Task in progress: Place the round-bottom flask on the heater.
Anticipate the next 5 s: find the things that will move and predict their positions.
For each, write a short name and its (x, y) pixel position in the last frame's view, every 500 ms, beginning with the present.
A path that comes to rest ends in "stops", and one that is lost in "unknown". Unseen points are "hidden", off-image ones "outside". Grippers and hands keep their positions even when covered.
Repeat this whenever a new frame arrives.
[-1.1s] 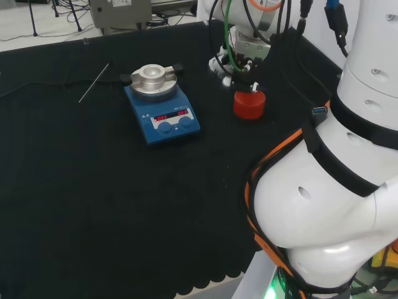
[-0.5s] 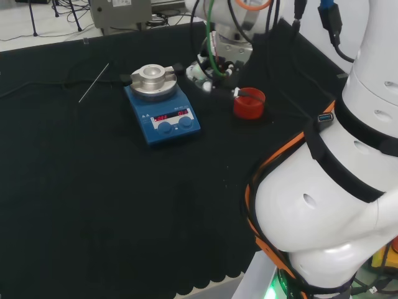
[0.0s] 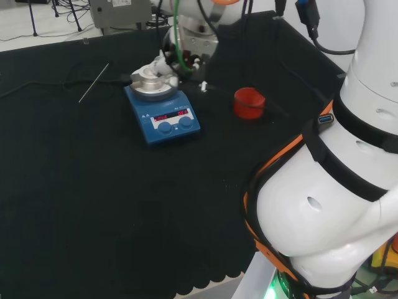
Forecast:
clear round-bottom flask: (168, 75) (143, 78) (131, 68) (126, 61) (132, 57) (142, 55) (145, 61) (146, 60) (148, 62) (151, 65) (152, 69)
robot's hand: (162, 66) (136, 69) (124, 57) (122, 49) (128, 53) (140, 46) (143, 52) (143, 51) (146, 50) (152, 58) (151, 61)

